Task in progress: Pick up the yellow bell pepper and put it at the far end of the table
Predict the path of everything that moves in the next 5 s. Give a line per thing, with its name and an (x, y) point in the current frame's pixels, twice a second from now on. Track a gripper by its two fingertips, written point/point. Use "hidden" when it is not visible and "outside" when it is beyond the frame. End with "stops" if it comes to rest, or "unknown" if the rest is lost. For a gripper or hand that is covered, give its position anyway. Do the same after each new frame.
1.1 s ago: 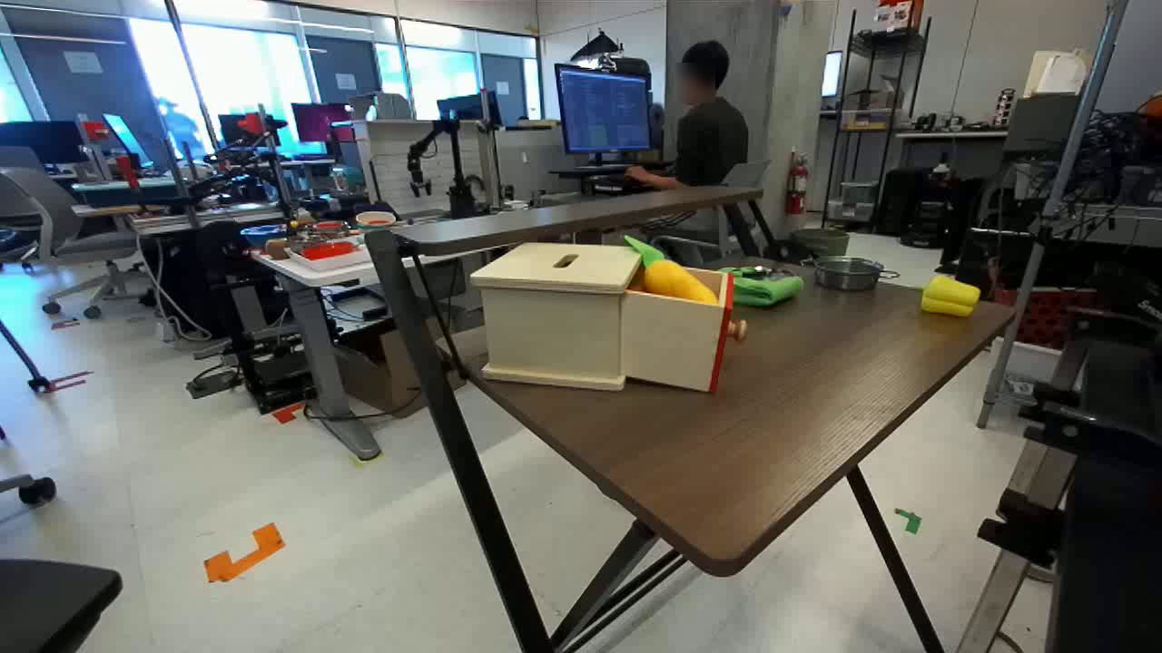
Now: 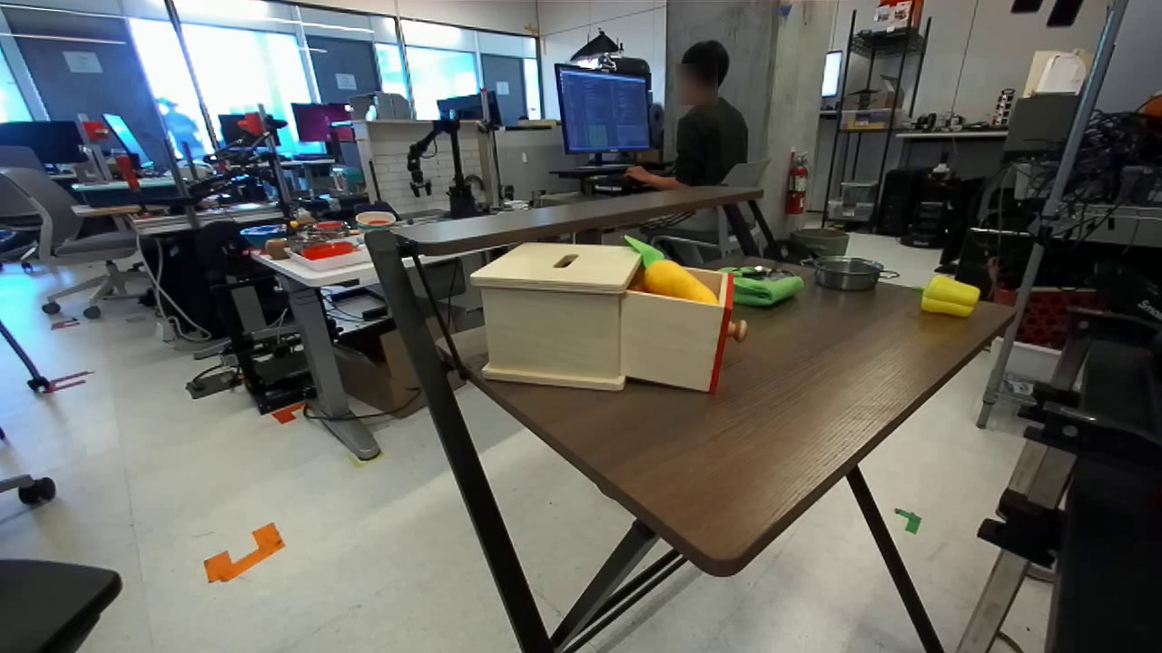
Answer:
yellow bell pepper: (950, 296) (950, 296) (950, 296) (949, 296) (943, 301) (934, 289) (878, 236) (816, 219) (767, 246) (743, 273) (735, 287)
gripper: (1060, 25)/(1027, 14) (991, 150)/(964, 149) (974, 229)/(948, 236) (962, 271)/(935, 281) (942, 296)/(923, 304) (932, 293)/(917, 297) (872, 229)/(856, 229) (812, 213)/(796, 212) (761, 247)/(746, 248) (740, 274)/(726, 276) (734, 287)/(719, 289)

